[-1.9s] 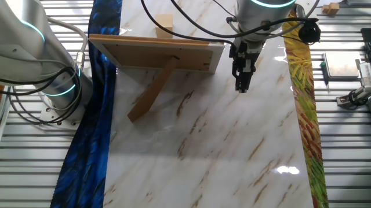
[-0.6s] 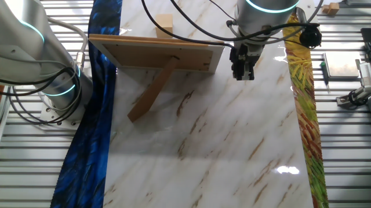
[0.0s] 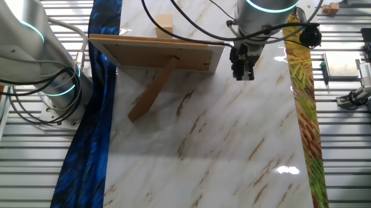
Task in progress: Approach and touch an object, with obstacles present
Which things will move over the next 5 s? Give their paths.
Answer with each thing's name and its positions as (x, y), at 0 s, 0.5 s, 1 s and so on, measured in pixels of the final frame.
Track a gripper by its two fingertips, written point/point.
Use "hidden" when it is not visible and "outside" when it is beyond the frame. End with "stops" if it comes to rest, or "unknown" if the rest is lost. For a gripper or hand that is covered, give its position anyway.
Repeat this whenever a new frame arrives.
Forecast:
gripper: (236, 76)/(236, 76) (236, 76)/(236, 76) (236, 76)/(236, 76) (236, 76)/(236, 76) (236, 77)/(236, 77) (227, 101)/(227, 101) (203, 117)/(203, 117) (203, 118)/(203, 118) (193, 128)/(193, 128) (168, 146)/(168, 146) (163, 156)/(163, 156)

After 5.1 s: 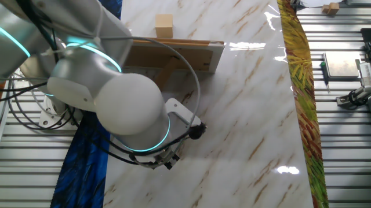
gripper: (162, 157)/(162, 157) (162, 155)/(162, 155) (163, 154)/(163, 154) (185, 141)/(185, 141) (203, 128)/(203, 128) (204, 130)/(204, 130) (206, 128)/(206, 128) (239, 125)/(239, 125) (247, 122)/(247, 122) (248, 122)/(248, 122) (270, 105)/(270, 105)

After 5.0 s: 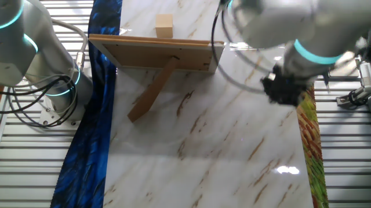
gripper: (270, 105)/(270, 105) (265, 86)/(265, 86) (264, 83)/(264, 83) (262, 81)/(262, 81) (254, 59)/(254, 59) (242, 50)/(242, 50) (241, 49)/(241, 49) (229, 42)/(229, 42) (213, 33)/(213, 33) (212, 32)/(212, 32) (199, 30)/(199, 30)

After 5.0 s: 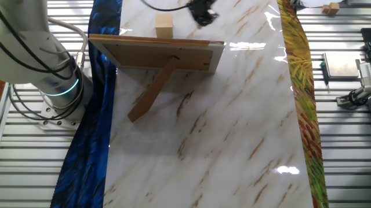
gripper: (200, 30)/(200, 30) (184, 30)/(184, 30) (178, 30)/(178, 30) (178, 30)/(178, 30) (181, 30)/(181, 30) (205, 33)/(205, 33) (217, 36)/(217, 36) (220, 37)/(220, 37) (241, 50)/(241, 50) (247, 55)/(247, 55) (249, 58)/(249, 58)

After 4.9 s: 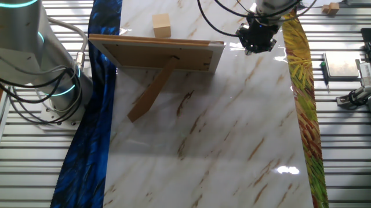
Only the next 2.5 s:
gripper: (247, 55)/(247, 55) (251, 76)/(251, 76) (242, 102)/(242, 102) (241, 105)/(241, 105) (235, 111)/(235, 111) (217, 131)/(217, 131)

